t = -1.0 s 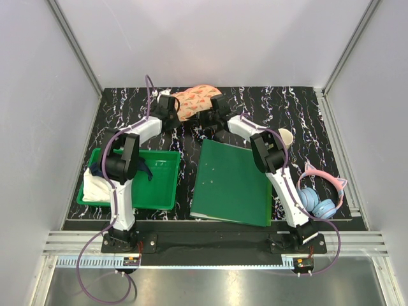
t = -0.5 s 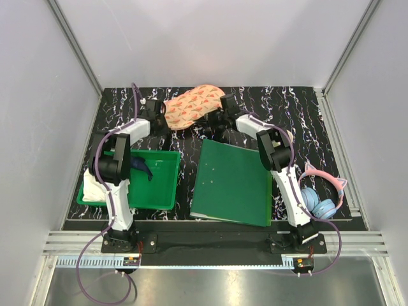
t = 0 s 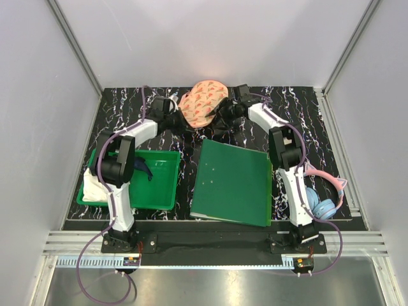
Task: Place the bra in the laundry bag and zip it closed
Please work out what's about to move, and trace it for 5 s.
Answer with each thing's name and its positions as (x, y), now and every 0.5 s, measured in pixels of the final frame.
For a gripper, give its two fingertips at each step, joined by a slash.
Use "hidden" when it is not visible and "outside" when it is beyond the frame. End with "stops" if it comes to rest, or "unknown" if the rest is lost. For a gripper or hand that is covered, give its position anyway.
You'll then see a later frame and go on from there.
peach patterned laundry bag: (203, 103) (208, 105) (203, 107) (214, 111) (218, 113) (206, 112) (206, 113) (209, 115) (203, 113) (211, 106) (208, 104)
robot's left gripper: (193, 130)/(193, 130) (212, 130)/(212, 130) (190, 130)/(190, 130) (211, 130)/(211, 130) (222, 134)/(222, 134) (192, 124)/(192, 124) (202, 122)/(202, 122) (214, 122)/(214, 122) (188, 133)/(188, 133) (202, 123)/(202, 123) (209, 126)/(209, 126)
robot's right gripper: (206, 117)/(213, 128) (212, 125)/(213, 127) (220, 122)/(220, 122) (225, 121)/(234, 137) (226, 128)/(226, 129) (222, 119)/(223, 121) (229, 118)/(237, 133) (217, 113)/(223, 126) (222, 114)/(222, 114) (217, 111)/(224, 126) (215, 117)/(215, 118)

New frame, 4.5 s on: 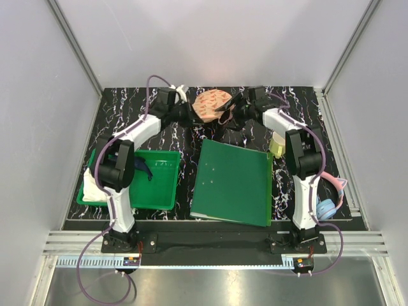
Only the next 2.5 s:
robot's left gripper: (202, 123)/(202, 123) (209, 126)/(209, 126) (189, 119)/(189, 119) (184, 120)/(189, 119) (184, 120)/(203, 123) (184, 179)/(197, 189)
robot's right gripper: (216, 111)/(224, 126) (215, 117)/(215, 118) (216, 113)/(216, 113) (222, 105)/(223, 112) (236, 116)/(255, 121) (225, 175)/(246, 173)

